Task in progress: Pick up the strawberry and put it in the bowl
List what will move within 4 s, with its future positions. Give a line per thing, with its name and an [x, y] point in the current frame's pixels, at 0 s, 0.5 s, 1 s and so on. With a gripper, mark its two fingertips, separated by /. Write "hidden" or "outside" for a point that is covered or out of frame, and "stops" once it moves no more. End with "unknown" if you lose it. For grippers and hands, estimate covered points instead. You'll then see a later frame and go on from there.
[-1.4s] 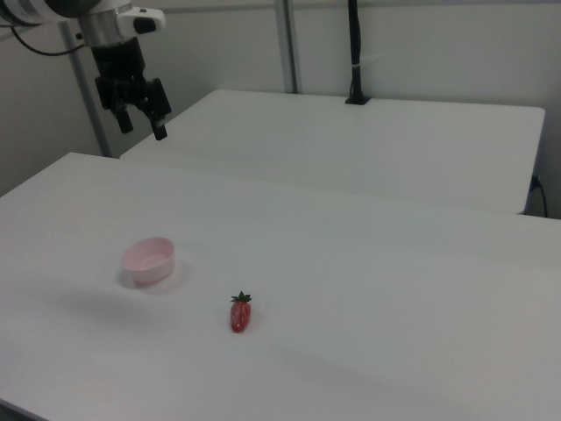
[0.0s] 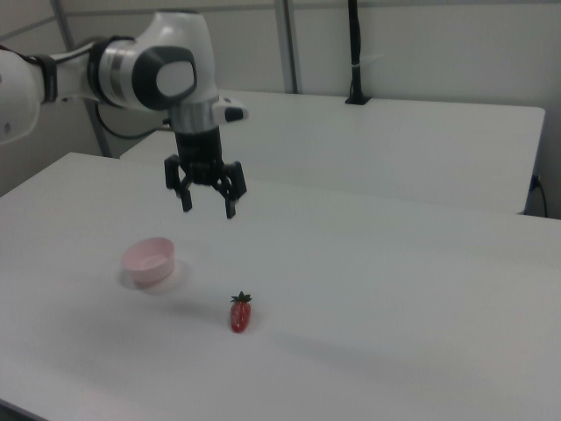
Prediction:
red strawberry: [240, 313] [240, 313] [240, 313] [236, 314] [202, 285] [166, 254] [144, 239] [144, 248] [144, 258]
gripper: [231, 216]/[191, 210] [247, 281]/[205, 280] [254, 313]/[218, 313] [248, 318]/[230, 319] [253, 282]/[235, 283] [197, 225]/[180, 224] [155, 253]/[138, 252] [167, 224]/[136, 220] [209, 184]/[179, 176]

